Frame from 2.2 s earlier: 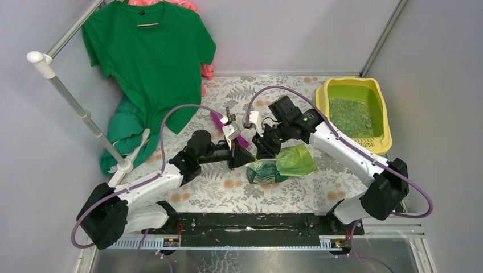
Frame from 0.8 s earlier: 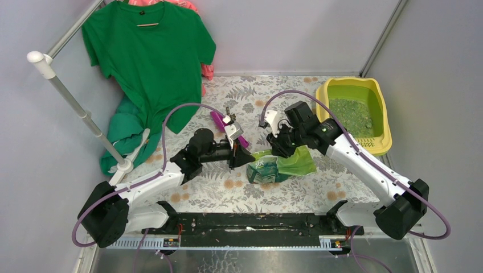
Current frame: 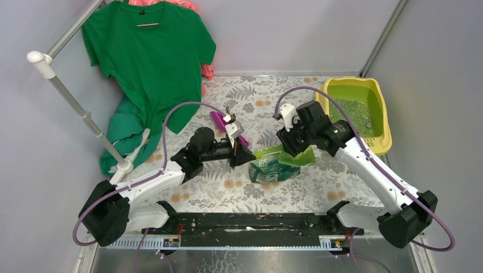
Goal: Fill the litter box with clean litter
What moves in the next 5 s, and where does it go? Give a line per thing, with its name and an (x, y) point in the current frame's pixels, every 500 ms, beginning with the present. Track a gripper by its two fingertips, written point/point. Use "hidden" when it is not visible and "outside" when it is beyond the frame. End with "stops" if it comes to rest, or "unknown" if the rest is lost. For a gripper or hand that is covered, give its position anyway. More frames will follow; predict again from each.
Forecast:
beige bag clip: (230, 118) (230, 118) (230, 118) (230, 118) (230, 118) (230, 118) (230, 118) (230, 118) (230, 118) (242, 115) (260, 111)
robot's right gripper: (286, 149)/(294, 140) (281, 136)/(288, 129) (255, 118)/(260, 115) (243, 114)/(252, 112) (235, 114)/(241, 113) (235, 123)/(240, 123) (233, 122)/(238, 122) (231, 119)/(236, 120) (232, 118)/(233, 118) (246, 115)/(246, 115) (270, 104)/(270, 104)

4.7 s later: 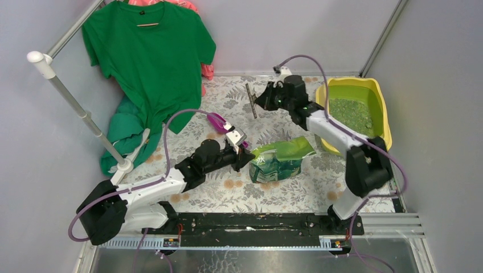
green litter bag: (280, 160) (284, 164) (287, 168) (284, 167) (278, 166) stops
beige bag clip: (252, 100) (267, 121) (278, 138) (271, 143) (267, 146) (267, 147) stops
robot's left gripper: (254, 154)/(255, 155) (255, 158)/(256, 159) (258, 165)/(259, 166) (263, 157)/(264, 161) (258, 141)/(260, 147) (262, 142)/(263, 147) (264, 142)/(264, 144) stops
robot's right gripper: (256, 101)/(256, 101) (277, 121)/(277, 121) (286, 141)/(286, 141) (276, 146)/(276, 146) (273, 149)/(273, 149) (272, 149)/(272, 149) (272, 151)/(272, 151) (271, 154)/(273, 149) (273, 156)/(277, 148) (275, 153)/(279, 146) (275, 152)/(280, 146)

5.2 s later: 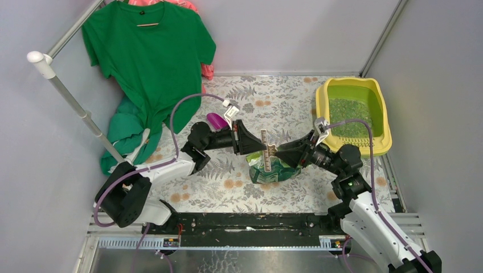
robot's left gripper: (266, 142)/(266, 143) (264, 142)/(264, 143) (266, 145)/(266, 146) (266, 146)/(266, 146) (266, 146)/(266, 147) (266, 144)/(265, 146) (257, 134)/(258, 137) (250, 146)/(254, 148) (248, 149)/(252, 151) stops
robot's right gripper: (276, 152)/(280, 145) (276, 152)/(281, 145) (274, 154)/(277, 148) stops

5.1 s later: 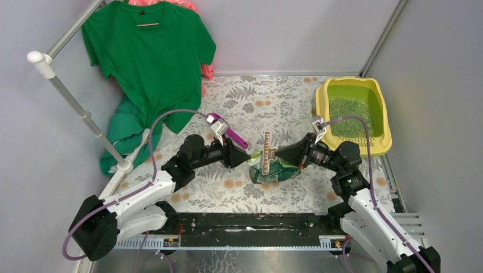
green litter bag: (277, 166) (282, 167) (288, 169) (293, 176) (298, 183) (299, 181) (298, 177) (296, 174) (294, 172) stops
beige bag clip: (268, 152) (270, 150) (273, 146) (289, 159) (308, 174) (313, 183) (313, 189) (310, 185) (306, 180) (304, 178) (303, 176)
robot's left gripper: (247, 152)/(251, 156) (251, 157)/(255, 160) (263, 168)/(264, 170) (269, 183)/(271, 185) (278, 195)/(280, 197) (280, 201)/(282, 203) (272, 195)/(275, 197) (267, 187)/(270, 190) (264, 175)/(273, 183) (279, 170)/(289, 181) (275, 163)/(284, 174)
robot's right gripper: (276, 152)/(276, 151) (276, 152)/(276, 151) (280, 145)/(280, 145) (297, 159)/(297, 159) (318, 172)/(319, 172) (324, 191)/(325, 191) (323, 192)/(323, 192) (318, 181)/(318, 182) (314, 181)/(314, 181) (312, 178)/(312, 179) (311, 177)/(311, 178)

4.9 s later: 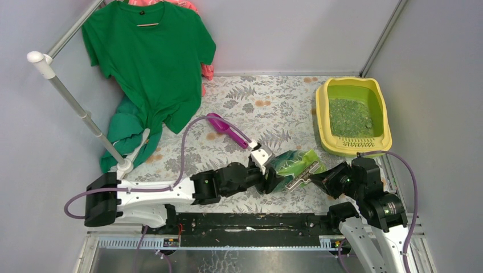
robot's left gripper: (275, 165)/(284, 175) (275, 164)/(284, 174) (274, 164)/(283, 173) (276, 168)/(279, 171) (280, 178)/(282, 181) (279, 179)/(281, 182) (278, 182)/(281, 184) (279, 185)/(282, 188) (278, 185)/(280, 187) (275, 185)/(278, 187) (276, 193)/(278, 196)

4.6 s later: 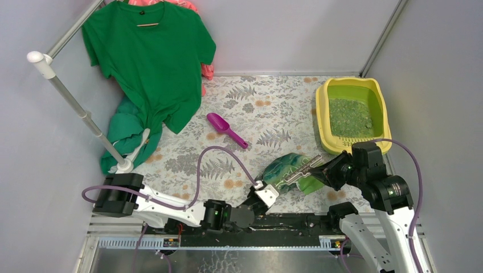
beige bag clip: (303, 170) (305, 173) (306, 176) (305, 180) (299, 190) (279, 217) stops
robot's left gripper: (275, 187)/(278, 189) (276, 194)/(278, 196) (277, 198)/(279, 201) (277, 203)/(280, 206) (264, 188)/(268, 192) (263, 189)/(267, 193) (259, 183)/(267, 190) (265, 178)/(274, 184) (271, 177)/(280, 183) (274, 178)/(283, 185) (238, 157)/(248, 162)
robot's right gripper: (311, 171)/(311, 172) (311, 175)/(311, 175) (312, 178)/(312, 178) (313, 187)/(313, 187) (312, 191)/(312, 191) (306, 181)/(308, 183) (301, 187)/(305, 188) (305, 189)/(310, 189) (302, 161)/(307, 159) (290, 146)/(294, 141) (258, 169)/(260, 158)

